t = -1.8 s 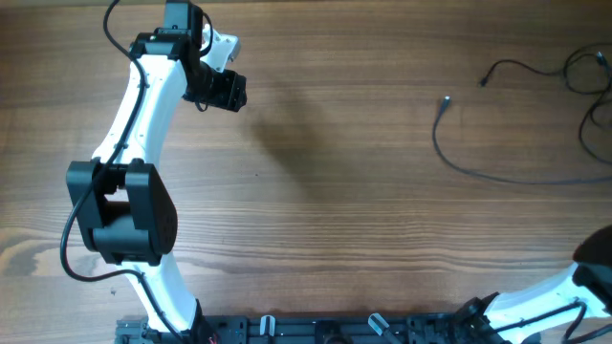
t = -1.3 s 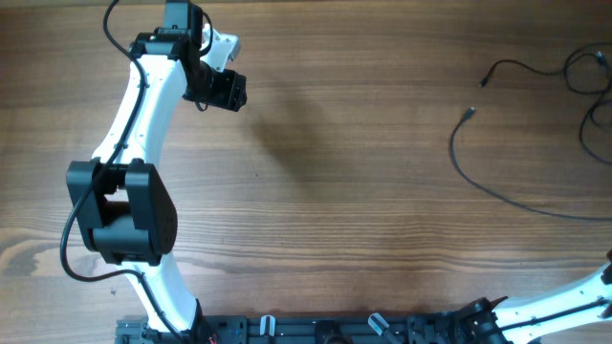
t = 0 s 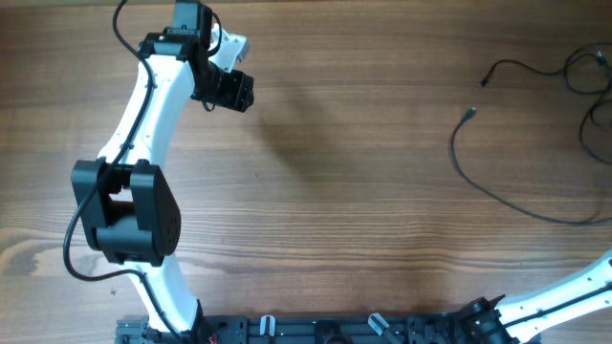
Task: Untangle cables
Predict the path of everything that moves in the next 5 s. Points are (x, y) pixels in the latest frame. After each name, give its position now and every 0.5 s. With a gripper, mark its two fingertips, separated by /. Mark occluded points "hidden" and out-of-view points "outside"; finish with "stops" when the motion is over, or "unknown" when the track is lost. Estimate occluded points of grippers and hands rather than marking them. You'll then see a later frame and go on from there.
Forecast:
robot's right gripper: outside outside outside outside (498, 60)/(511, 64) (477, 77)/(493, 82) (453, 110)/(468, 113) (446, 124)/(462, 127) (435, 136)/(450, 139) (432, 145)/(448, 147) (432, 143)/(448, 145)

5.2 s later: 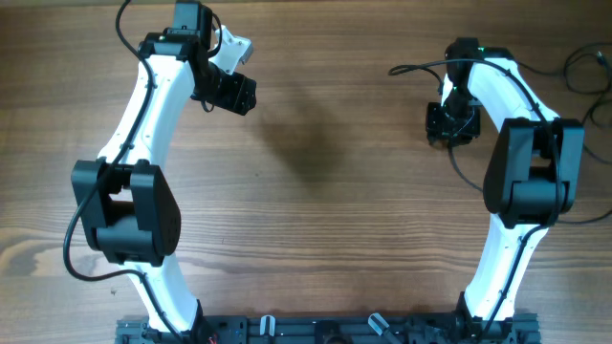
black USB cable: (509, 198) (511, 199) (514, 201) (519, 204) (525, 206) (534, 209) (545, 212) stops
robot's left gripper: (226, 94)/(255, 104) (226, 94)/(255, 104) (228, 94)/(256, 104) (228, 94)/(256, 104) (228, 94)/(256, 104) (228, 94)/(256, 104) (228, 94)/(256, 105) (228, 94)/(256, 105) (228, 92)/(256, 102) (220, 81)/(255, 92) (196, 60)/(242, 70)
robot's right gripper: (431, 143)/(448, 145) (432, 142)/(451, 145) (450, 143)/(470, 146) (470, 145)/(490, 149) (478, 146)/(498, 151) (497, 152)/(517, 160) (537, 167)/(555, 180) (541, 168)/(561, 183) (489, 99)/(515, 109) (404, 93)/(434, 95) (400, 78)/(431, 81)

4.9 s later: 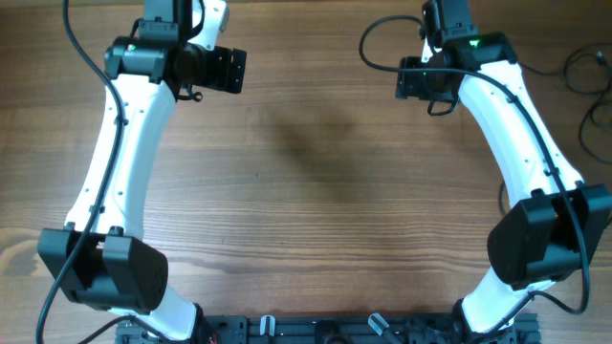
robot's left gripper: (198, 60)/(243, 71) (192, 60)/(242, 70) (178, 63)/(229, 65) (169, 64)/(221, 62) (169, 64)/(221, 62) (169, 64)/(221, 62) (169, 64)/(221, 62) (169, 64)/(221, 62) (169, 65)/(221, 62) (172, 70)/(224, 63) (165, 137)/(215, 126)
robot's right gripper: (402, 85)/(433, 88) (390, 72)/(438, 77) (391, 74)/(439, 78) (396, 66)/(445, 70) (406, 50)/(458, 54) stops

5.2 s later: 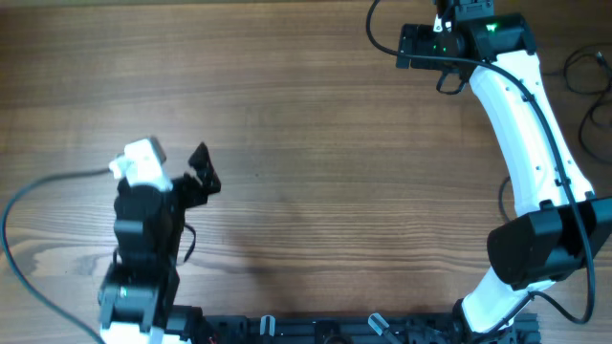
robot's left gripper: (154, 161)/(202, 146) (156, 188)/(201, 173) (156, 194)/(200, 181) (152, 189)/(195, 176) (152, 184)/(193, 171) (155, 189)/(196, 175) stops
robot's right gripper: (406, 49)/(458, 53) (406, 50)/(458, 54) (406, 50)/(458, 54) (406, 50)/(458, 54) (406, 50)/(458, 54) (406, 50)/(458, 54) (406, 50)/(458, 54) (406, 50)/(458, 54) (406, 50)/(458, 54) (407, 47)/(459, 51) (425, 22)/(482, 29)

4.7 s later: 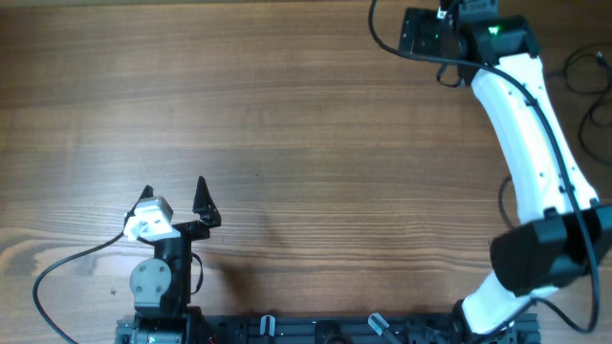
robot's right gripper: (411, 26)/(464, 31) (432, 38)/(489, 45) (444, 100)/(503, 101) (460, 142)/(517, 142) (459, 159)/(514, 157) (453, 165)/(510, 160) (452, 169)/(509, 162) (448, 172)/(504, 163) (440, 174)/(495, 163) (435, 177)/(487, 167) (434, 180)/(486, 171)

